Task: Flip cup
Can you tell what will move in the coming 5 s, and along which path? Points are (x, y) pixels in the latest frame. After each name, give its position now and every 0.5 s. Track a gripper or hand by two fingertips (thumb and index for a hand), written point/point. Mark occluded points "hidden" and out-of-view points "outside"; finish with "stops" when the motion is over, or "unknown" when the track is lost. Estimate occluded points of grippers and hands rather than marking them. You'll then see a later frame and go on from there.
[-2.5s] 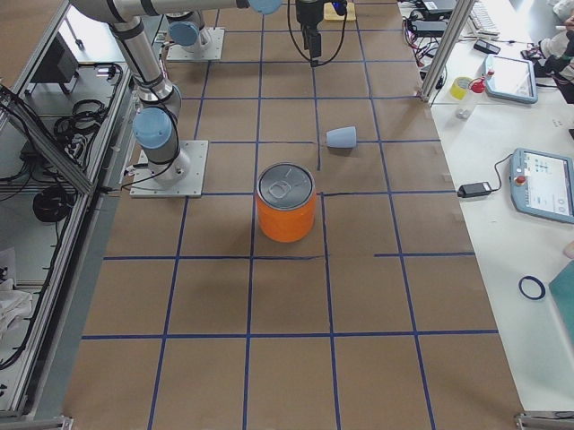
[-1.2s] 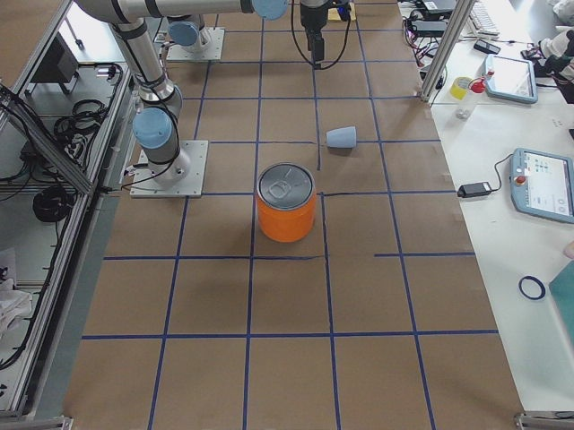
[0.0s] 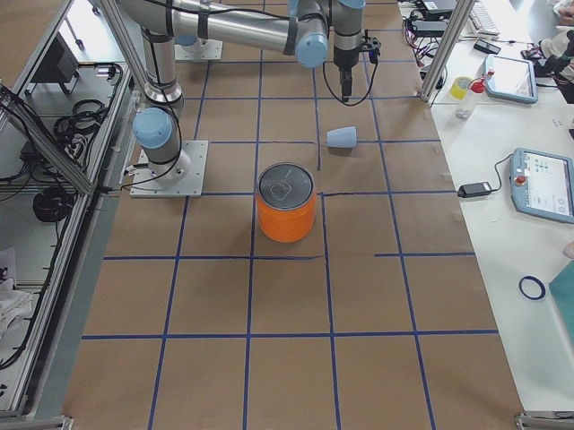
light blue cup: (341, 137) (341, 137) (341, 137) (341, 137) (341, 137) (341, 133) (333, 108) (326, 86) (322, 84) (318, 83) (317, 82)
robot's right gripper: (343, 83)/(344, 101) (352, 110)/(354, 127) (348, 120)/(350, 137) (347, 129)/(348, 146) (345, 133)/(347, 148) (344, 136)/(344, 141) (339, 109)/(342, 114) (327, 84)/(332, 86) (318, 79)/(323, 80) (315, 82)/(320, 82) (314, 84)/(321, 84)

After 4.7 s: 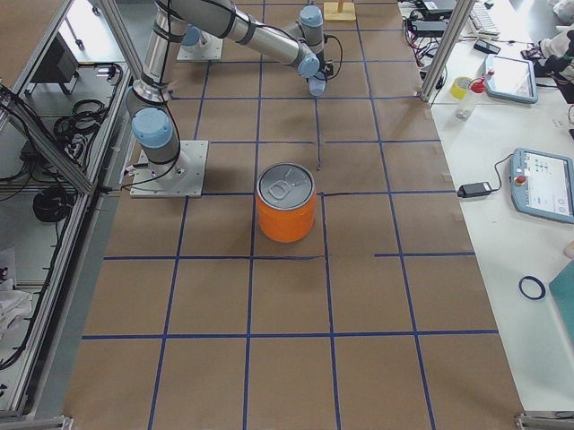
person's hand: outside outside outside outside outside (548, 50)/(551, 54) (538, 49)/(539, 53) (532, 48)/(530, 52) stops
robot's left gripper: outside outside outside outside outside outside/(305, 3) (306, 4)/(308, 10) (312, 23)/(313, 28) (314, 45)/(316, 48) (317, 62)/(318, 65) (319, 70)/(320, 72)
robot's right gripper: (315, 83)/(320, 83) (311, 84)/(324, 84) (310, 81)/(329, 80) (318, 72)/(337, 72) (326, 63)/(347, 65) (324, 50)/(343, 57) (315, 40)/(331, 53) (310, 47)/(319, 64) (311, 49)/(315, 67) (308, 48)/(310, 67) (310, 52)/(310, 71)

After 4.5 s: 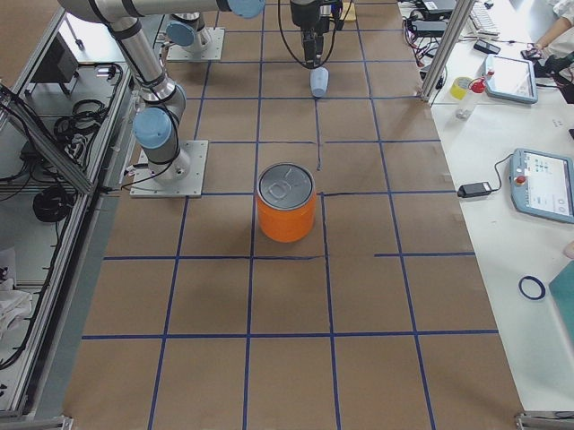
light blue cup: (319, 82) (319, 82) (319, 82) (322, 77) (327, 70) (332, 62) (337, 53) (343, 44) (348, 35) (347, 41) (344, 51)
robot's left gripper: (317, 63)/(318, 66) (319, 70)/(320, 73) (319, 76)/(321, 78) (319, 81)/(320, 82) (322, 78)/(324, 79) (336, 59)/(337, 59) (344, 37)/(344, 38) (350, 30)/(350, 30) (350, 34)/(351, 35) (350, 40)/(350, 40) (347, 49)/(347, 50)

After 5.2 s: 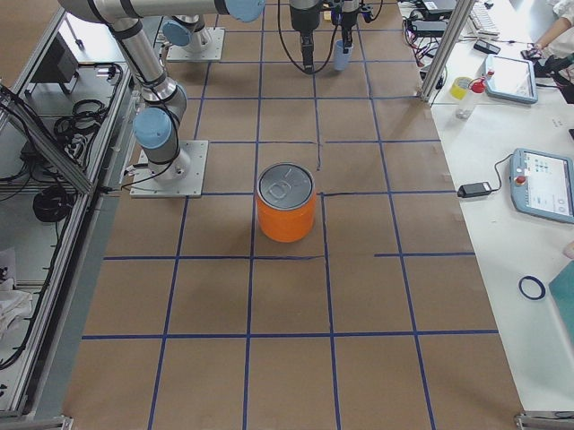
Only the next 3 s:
robot's left gripper: (346, 53)/(346, 54) (344, 52)/(346, 58) (343, 34)/(346, 46) outside/(342, 9) outside outside outside

